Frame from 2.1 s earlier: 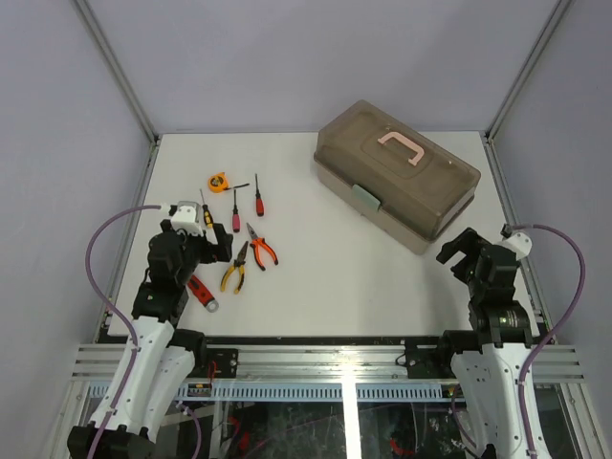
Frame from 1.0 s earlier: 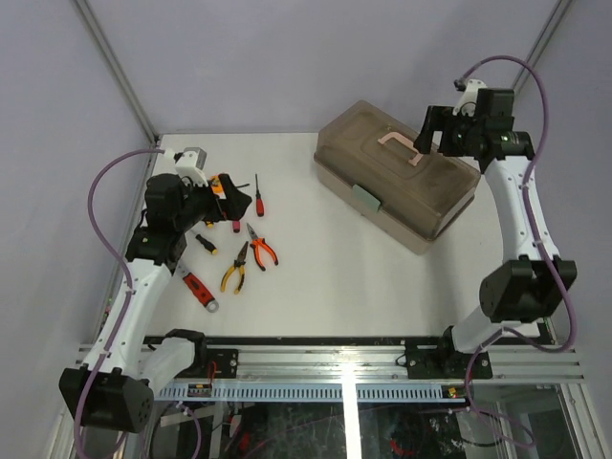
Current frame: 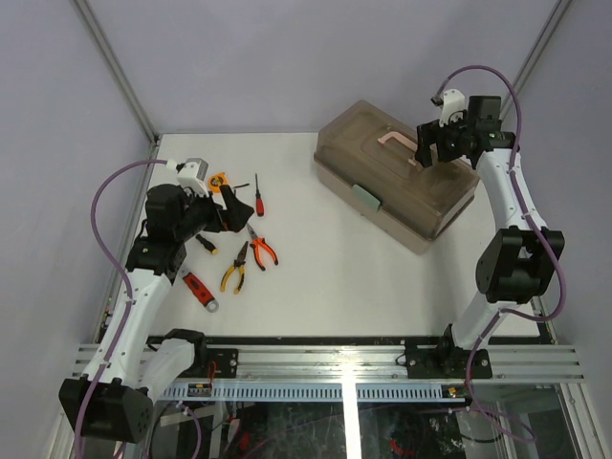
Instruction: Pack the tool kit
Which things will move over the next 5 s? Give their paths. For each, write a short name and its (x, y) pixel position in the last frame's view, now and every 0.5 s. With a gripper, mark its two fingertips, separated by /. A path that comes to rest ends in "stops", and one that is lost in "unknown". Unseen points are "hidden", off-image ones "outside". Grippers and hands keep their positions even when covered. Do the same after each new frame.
brown plastic toolbox: (396, 176) (396, 176) (396, 182) (395, 189) (390, 198) (367, 204) (359, 207) (362, 213) stops
robot's left gripper: (228, 207)/(256, 210) (229, 210)/(257, 213) (229, 212)/(257, 215) (233, 214)/(261, 217) (238, 217)/(264, 218) (257, 229)/(279, 226) (280, 238)/(294, 225) (291, 223)/(304, 212) (287, 227)/(302, 218) (288, 231)/(303, 221) (308, 240)/(321, 227)
robot's right gripper: (416, 160)/(442, 150) (418, 163)/(444, 154) (431, 160)/(460, 152) (427, 168)/(452, 161) (427, 188)/(451, 183) (401, 196)/(421, 199) (390, 201)/(409, 207) (403, 198)/(430, 203) (355, 191)/(379, 186) (352, 197)/(366, 193) (353, 197)/(366, 193)

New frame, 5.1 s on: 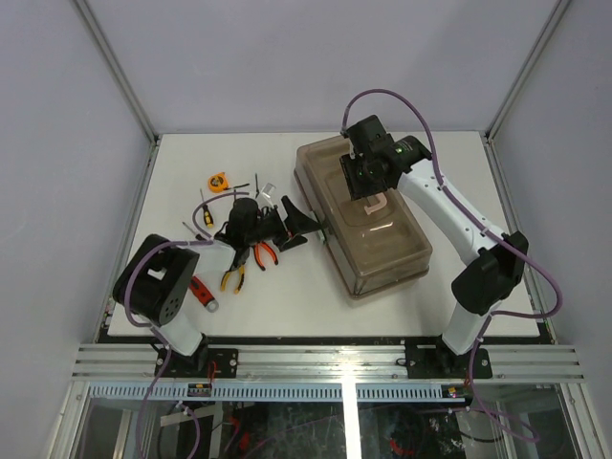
brown plastic toolbox: (362, 215) (366, 215) (368, 214) (370, 214) (372, 214) (373, 215) (374, 215) (376, 215) stops
robot's left gripper: (309, 239)/(322, 226) (317, 233)/(324, 220) (323, 232)/(329, 219) (326, 232)/(330, 223) (328, 231)/(331, 223) (327, 232)/(330, 224) (328, 234)/(333, 225) (331, 236)/(337, 226) stops
robot's right gripper: (353, 197)/(366, 194) (356, 197)/(369, 193) (359, 196)/(371, 193) (362, 196)/(372, 193) (364, 197)/(374, 194) (364, 197)/(374, 194) (366, 198)/(375, 195) (369, 199)/(379, 196) stops

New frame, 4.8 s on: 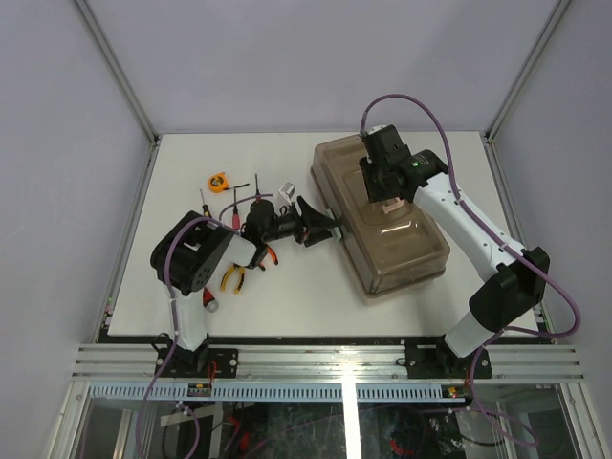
robot's left gripper: (335, 232)/(338, 223) (338, 221)/(338, 221) (334, 219)/(341, 209) (321, 244)/(329, 230) (331, 237)/(335, 222) (336, 231)/(336, 219) (336, 231)/(336, 221) (333, 233)/(337, 223) (332, 233)/(337, 223) (333, 234)/(338, 216) (325, 241)/(330, 223)

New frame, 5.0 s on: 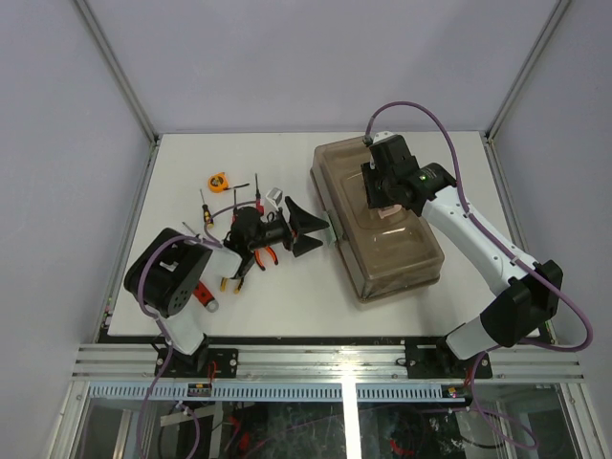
robot's left gripper: (324, 241)/(329, 223) (310, 243)/(317, 227) (300, 210)/(305, 193) (298, 200)/(304, 183) (295, 226)/(307, 210) (309, 230)/(323, 216) (318, 216)/(326, 201) (318, 225)/(323, 209) (319, 220)/(320, 205) (313, 225)/(315, 210) (324, 234)/(326, 218)
robot's right gripper: (369, 204)/(379, 202) (367, 204)/(377, 201) (358, 212)/(385, 204) (416, 168)/(450, 164) (427, 195)/(459, 190) (421, 210)/(452, 205) (421, 215)/(451, 211) (420, 219)/(449, 214) stops

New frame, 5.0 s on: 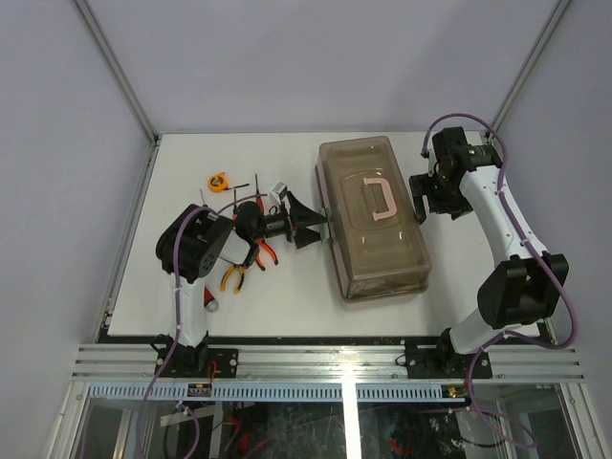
brown plastic toolbox: (373, 219) (374, 219) (376, 219) (377, 218) (377, 218) (378, 218) (379, 217) (383, 218) (387, 219) (393, 221) (394, 224)
robot's left gripper: (324, 233)/(326, 217) (326, 225)/(324, 208) (326, 220)/(323, 203) (328, 212)/(324, 197) (327, 213)/(324, 196) (333, 210)/(329, 195) (338, 206)/(335, 190) (347, 201)/(343, 186) stops
robot's right gripper: (421, 223)/(452, 218) (422, 222)/(453, 218) (422, 221)/(453, 216) (430, 221)/(461, 219) (425, 230)/(455, 229) (444, 223)/(477, 223) (436, 190)/(467, 192) (415, 198)/(439, 201) (411, 201)/(437, 204) (426, 198)/(455, 200) (437, 208)/(470, 209)

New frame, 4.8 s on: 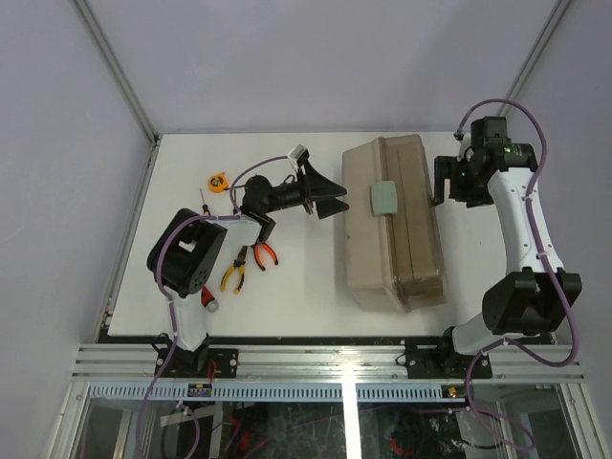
brown plastic toolbox: (394, 224) (393, 226) (393, 226) (393, 226) (398, 226) (402, 226) (406, 226) stops
robot's left gripper: (350, 204)/(347, 189) (349, 205)/(348, 190) (366, 198)/(368, 184) (376, 197)/(387, 185) (386, 200)/(397, 192) (396, 202)/(396, 201) (400, 201)/(401, 201) (403, 203)/(403, 203) (403, 204)/(403, 204) (403, 205)/(403, 204) (400, 200)/(400, 200)
robot's right gripper: (434, 204)/(466, 205) (443, 210)/(478, 211) (441, 177)/(475, 180) (422, 193)/(451, 197) (423, 198)/(453, 202) (423, 209)/(451, 213) (421, 217)/(450, 221) (429, 222)/(460, 227) (425, 226)/(457, 231) (423, 224)/(452, 228) (424, 222)/(452, 224)

